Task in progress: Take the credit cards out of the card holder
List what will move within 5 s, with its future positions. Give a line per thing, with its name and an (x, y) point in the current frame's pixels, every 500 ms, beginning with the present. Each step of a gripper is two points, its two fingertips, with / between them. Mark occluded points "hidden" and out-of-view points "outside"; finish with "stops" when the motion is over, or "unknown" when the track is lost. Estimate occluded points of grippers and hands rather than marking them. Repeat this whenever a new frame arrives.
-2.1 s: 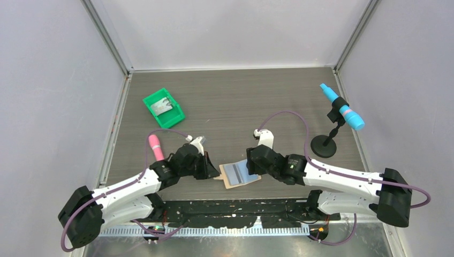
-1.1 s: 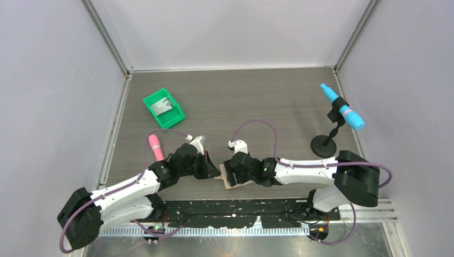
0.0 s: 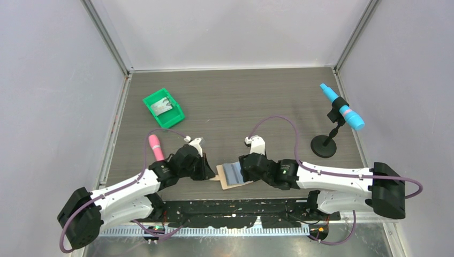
robot's left gripper: (214, 175)/(214, 175) (214, 171)/(214, 171) (217, 171)/(217, 171) (218, 170)/(218, 170) (218, 171)/(218, 171) (218, 171)/(218, 171) (218, 171)/(218, 171) (217, 171)/(217, 171) (215, 172)/(215, 172) (205, 163)/(212, 163) (219, 164)/(224, 163)
robot's right gripper: (242, 172)/(254, 167) (239, 173)/(252, 168) (227, 177)/(240, 172) (224, 178)/(236, 172) (225, 177)/(238, 172) (228, 176)/(240, 172) (231, 174)/(243, 170) (234, 171)/(246, 167) (242, 169)/(255, 165) (245, 165)/(255, 163) (238, 165)/(244, 163)

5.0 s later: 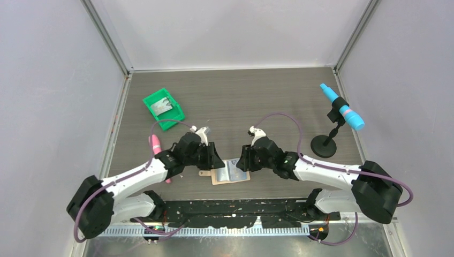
silver credit card: (238, 170) (237, 170) (236, 170) (235, 170) (235, 170) (234, 170) (229, 171) (227, 173) (227, 173) (226, 173) (222, 171)
robot's left gripper: (219, 165)/(224, 164) (225, 167)/(228, 166) (224, 169)/(227, 168) (227, 169)/(230, 168) (229, 169)/(229, 169) (229, 169)/(229, 169) (223, 170)/(223, 170) (222, 172)/(222, 172) (224, 171)/(224, 171) (225, 172)/(226, 171) (219, 167)/(220, 167)
robot's right gripper: (237, 165)/(243, 163) (237, 166)/(242, 165) (238, 168)/(242, 167) (239, 168)/(241, 167) (239, 168)/(241, 167) (240, 167)/(242, 167) (241, 167)/(243, 167) (242, 167)/(245, 167) (233, 171)/(235, 171) stops

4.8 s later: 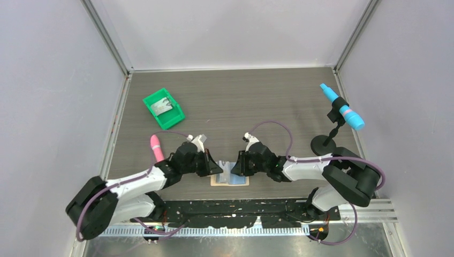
silver credit card: (223, 172) (219, 168) (222, 177) (225, 179) (226, 172) (228, 156) (230, 148) (216, 138) (191, 121) (166, 104) (161, 104)
robot's left gripper: (222, 170)/(222, 170) (215, 167)/(215, 167) (220, 176)/(220, 176) (222, 179)/(222, 179) (217, 172)/(223, 176) (218, 159)/(223, 161) (222, 153)/(222, 153) (218, 145)/(218, 145) (183, 117)/(183, 117) (159, 101)/(159, 101) (157, 103)/(157, 103)
robot's right gripper: (232, 171)/(234, 171) (234, 167)/(240, 162) (234, 176)/(238, 168) (231, 177)/(231, 176) (231, 171)/(231, 171) (236, 154)/(236, 154) (237, 149)/(237, 149) (240, 153)/(244, 151) (247, 160)/(256, 155) (249, 160)/(261, 154) (251, 152)/(266, 145)

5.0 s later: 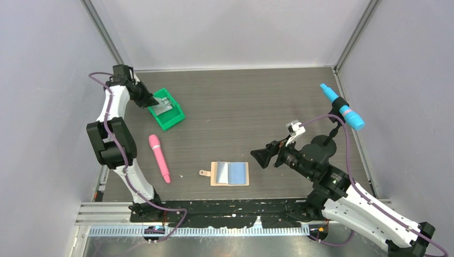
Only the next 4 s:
robot's left gripper: (158, 103)/(158, 103) (159, 102)/(159, 102) (158, 102)/(160, 101) (156, 102)/(158, 99) (154, 103)/(157, 100) (173, 117)/(177, 115) (196, 152)/(202, 152) (185, 148)/(201, 153) (184, 150)/(200, 156)
robot's right gripper: (251, 152)/(266, 145) (250, 149)/(266, 143) (250, 148)/(266, 142) (250, 148)/(266, 142) (250, 150)/(266, 145) (248, 155)/(264, 152) (256, 162)/(273, 158) (271, 148)/(290, 144) (278, 144)/(297, 141)

